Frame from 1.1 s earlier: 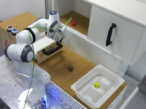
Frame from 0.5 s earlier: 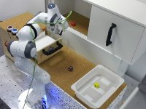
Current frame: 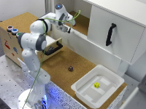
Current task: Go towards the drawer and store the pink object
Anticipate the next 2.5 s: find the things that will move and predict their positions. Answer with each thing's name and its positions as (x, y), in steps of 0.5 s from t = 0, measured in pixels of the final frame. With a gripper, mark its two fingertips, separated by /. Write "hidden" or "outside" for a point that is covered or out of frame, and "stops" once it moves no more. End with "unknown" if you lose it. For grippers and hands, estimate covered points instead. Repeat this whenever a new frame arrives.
pinkish-red cube: (73, 24) (73, 24) (73, 23) (69, 21) hidden (49, 35)
gripper: (71, 25)/(65, 22) (77, 24)/(70, 21) (77, 24)/(71, 21) (71, 21)/(69, 20) (62, 23)/(60, 22) (51, 33)/(49, 31)

